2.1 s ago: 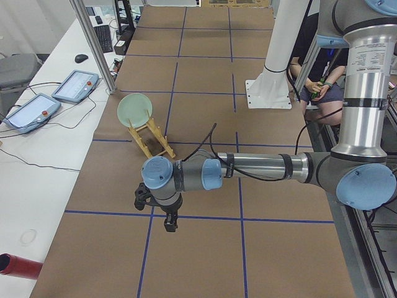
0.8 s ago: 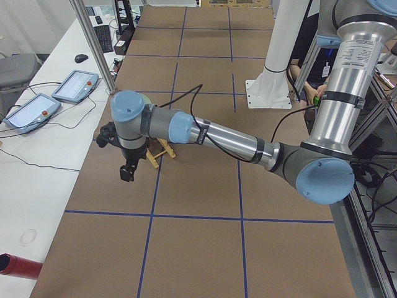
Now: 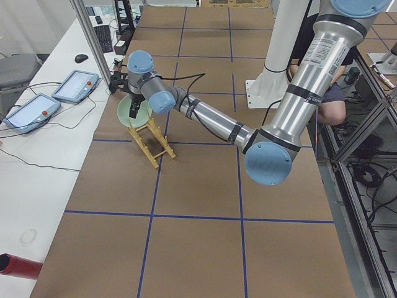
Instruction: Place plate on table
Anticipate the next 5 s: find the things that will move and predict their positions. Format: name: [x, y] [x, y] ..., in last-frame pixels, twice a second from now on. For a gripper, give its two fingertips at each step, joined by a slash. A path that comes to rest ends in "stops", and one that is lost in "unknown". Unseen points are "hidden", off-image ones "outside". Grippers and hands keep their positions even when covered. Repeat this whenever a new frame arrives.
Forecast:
pale green plate: [135, 110] [135, 110] [135, 110] [135, 110] [135, 110] [135, 111] [133, 101] [130, 88] [128, 75] [146, 68] [163, 76]
black robot gripper: [132, 118]/[135, 115] [135, 113]/[138, 110] [138, 109]/[140, 106] [140, 108]/[143, 105] [142, 107]/[145, 104] [143, 106]/[145, 104] [141, 93]/[143, 92] [138, 78]/[140, 76] [135, 63]/[137, 61] [153, 59]/[155, 58] [171, 67]/[173, 66]

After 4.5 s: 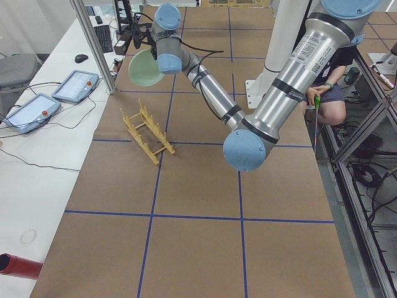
pale green plate: [147, 68] [164, 77] [181, 86] [185, 94] [189, 103] [192, 109] [191, 113] [190, 116] stops
black robot gripper: [154, 59]/[156, 58] [172, 67]/[174, 66] [189, 76]/[190, 75] [195, 86]/[196, 85] [200, 97]/[202, 96] [204, 102]/[206, 101] [205, 97]/[207, 95] [202, 92]/[204, 90] [175, 89]/[177, 87] [168, 138]/[170, 135] [161, 187]/[164, 184]

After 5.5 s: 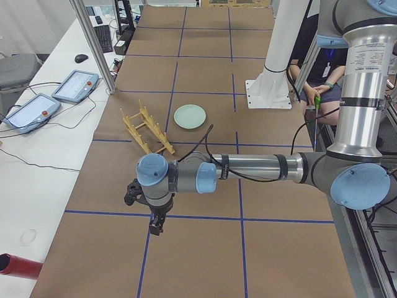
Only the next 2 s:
black robot gripper: [154, 235]/[157, 231] [158, 236]/[160, 232] [162, 238]/[163, 233] stops

